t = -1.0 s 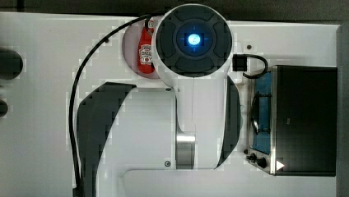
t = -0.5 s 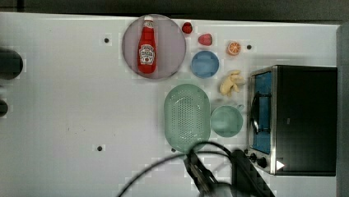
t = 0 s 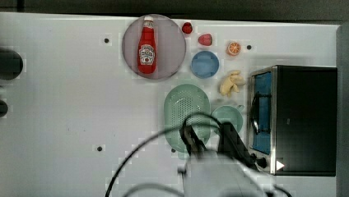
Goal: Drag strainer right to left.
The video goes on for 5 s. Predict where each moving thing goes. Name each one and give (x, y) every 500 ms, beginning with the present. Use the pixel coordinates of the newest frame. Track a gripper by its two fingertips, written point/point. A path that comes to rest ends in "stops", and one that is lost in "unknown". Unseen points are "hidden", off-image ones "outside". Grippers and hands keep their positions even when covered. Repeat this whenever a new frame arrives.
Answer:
green oval strainer: (187, 118) (187, 118) (187, 118) (187, 118) (180, 117) (168, 115) (151, 116) (137, 118) (117, 114) (101, 113) (79, 114)
gripper: (209, 171)/(191, 138) (181, 155)/(173, 131) (179, 128)/(174, 105) (176, 132)/(176, 110) (165, 132)/(163, 110) (154, 127)/(154, 106) (133, 129)/(132, 107) (122, 129)/(122, 107) (101, 125)/(102, 103) (83, 122)/(84, 100) (72, 122)/(73, 100)

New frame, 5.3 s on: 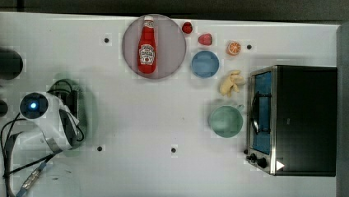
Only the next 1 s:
green oval strainer: (66, 114) (67, 116) (76, 116)
gripper: (65, 125)/(65, 103) (61, 128)/(61, 106) (64, 122)/(57, 97)

